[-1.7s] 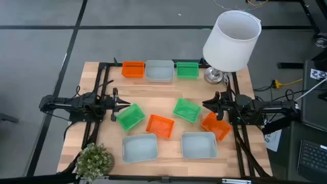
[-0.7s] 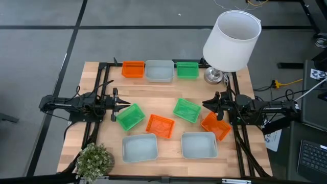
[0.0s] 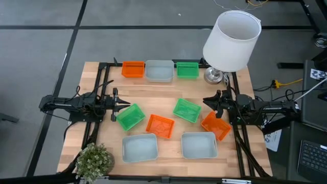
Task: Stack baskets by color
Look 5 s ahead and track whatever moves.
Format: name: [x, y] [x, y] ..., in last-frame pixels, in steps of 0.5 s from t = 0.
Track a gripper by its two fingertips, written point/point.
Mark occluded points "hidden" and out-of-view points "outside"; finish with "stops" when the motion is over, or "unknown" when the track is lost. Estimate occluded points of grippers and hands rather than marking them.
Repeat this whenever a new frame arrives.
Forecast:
robot's left gripper: [130, 104]/[130, 105] [130, 104]/[130, 105] [130, 104]/[130, 105] [130, 105]/[129, 106] [127, 99]/[127, 101] [125, 94]/[125, 96] [134, 94]/[134, 95] [163, 95]/[163, 97] [170, 105]/[170, 109] [163, 114]/[162, 117] [162, 118]/[161, 121]
robot's right gripper: [203, 101]/[203, 99] [202, 107]/[202, 104] [202, 107]/[202, 105] [204, 105]/[204, 102] [206, 103]/[205, 100] [206, 102]/[205, 99] [206, 96]/[206, 93] [205, 97]/[205, 94] [203, 99]/[204, 97] [202, 102]/[203, 99] [202, 102]/[203, 99]

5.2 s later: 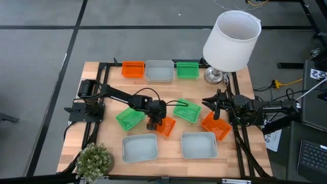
orange plastic basket: [161, 125] [161, 125] [161, 125] [161, 125] [161, 125] [161, 125] [161, 124] [159, 112] [143, 59] [130, 53] [131, 60]
robot's left gripper: [161, 118]/[161, 121] [163, 115]/[162, 119] [165, 108]/[165, 111] [165, 106]/[165, 109] [164, 105]/[164, 108] [165, 110]/[164, 113] [162, 114]/[162, 117] [157, 99]/[157, 99] [137, 50]/[137, 50] [124, 46]/[124, 46] [126, 56]/[126, 56]

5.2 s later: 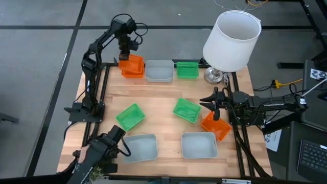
robot's left gripper: [128, 57]/[128, 57] [131, 56]/[131, 56] [131, 58]/[131, 58] [131, 59]/[131, 59] [131, 57]/[131, 58] [127, 41]/[127, 43] [147, 70]/[148, 71] [138, 101]/[138, 103] [137, 104]/[136, 106] [136, 98]/[136, 100] [137, 95]/[136, 97]
robot's right gripper: [200, 103]/[200, 100] [200, 103]/[200, 100] [200, 103]/[200, 100] [200, 103]/[200, 100] [200, 104]/[200, 100] [200, 104]/[200, 100] [200, 104]/[200, 101] [197, 100]/[197, 97] [191, 100]/[193, 98] [187, 105]/[188, 102] [186, 105]/[187, 102]

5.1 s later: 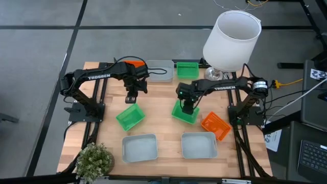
green plastic basket: [185, 112] [185, 94] [184, 77] [184, 63] [185, 65] [186, 66] [186, 68] [187, 70] stops
robot's left gripper: [137, 95]/[137, 97] [139, 94]/[138, 96] [136, 92]/[136, 94] [136, 99]/[136, 101] [141, 101]/[141, 103] [141, 101]/[140, 103] [141, 101]/[140, 103] [141, 99]/[140, 101] stops
robot's right gripper: [186, 105]/[187, 103] [186, 105]/[186, 105] [184, 68]/[184, 68] [180, 55]/[180, 55] [187, 57]/[187, 57] [185, 62]/[185, 62] [186, 64]/[186, 63] [187, 70]/[188, 67] [179, 76]/[179, 73] [174, 91]/[174, 88] [192, 103]/[192, 100]

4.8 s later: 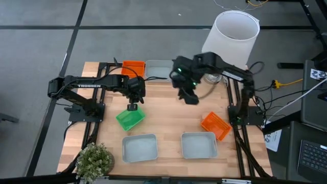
orange plastic basket: [216, 126] [216, 126] [216, 126] [216, 126] [216, 126] [204, 118] [185, 104] [177, 102] [166, 100] [155, 99] [155, 99]
robot's left gripper: [140, 97]/[140, 100] [141, 97]/[141, 100] [141, 97]/[141, 100] [141, 97]/[141, 100] [141, 97]/[141, 100] [141, 97]/[141, 100] [141, 97]/[141, 100] [141, 97]/[141, 100] [143, 97]/[143, 99] [146, 95]/[146, 98] [156, 90]/[157, 92]
robot's right gripper: [180, 99]/[180, 96] [195, 112]/[196, 109] [193, 118]/[194, 116] [201, 120]/[203, 118] [209, 125]/[212, 123] [201, 116]/[203, 114] [165, 94]/[166, 92] [178, 103]/[180, 101] [151, 102]/[152, 99] [184, 101]/[185, 98] [199, 106]/[201, 103]

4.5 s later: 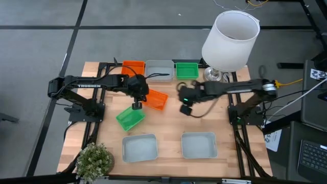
orange plastic basket: [155, 99] [155, 99] [154, 99] [154, 99] [154, 99] [154, 99] [153, 93] [142, 64] [132, 50] [125, 55] [128, 59]
robot's left gripper: [146, 95]/[146, 98] [156, 90]/[157, 92] [164, 87]/[164, 90] [164, 89]/[164, 92] [161, 90]/[160, 94] [161, 92]/[160, 96] [159, 92]/[159, 92] [150, 53]/[150, 53] [128, 38]/[128, 38] [127, 51]/[127, 51] [133, 59]/[133, 59]
robot's right gripper: [184, 101]/[185, 98] [199, 106]/[201, 103] [197, 103]/[198, 100] [197, 105]/[198, 102] stops

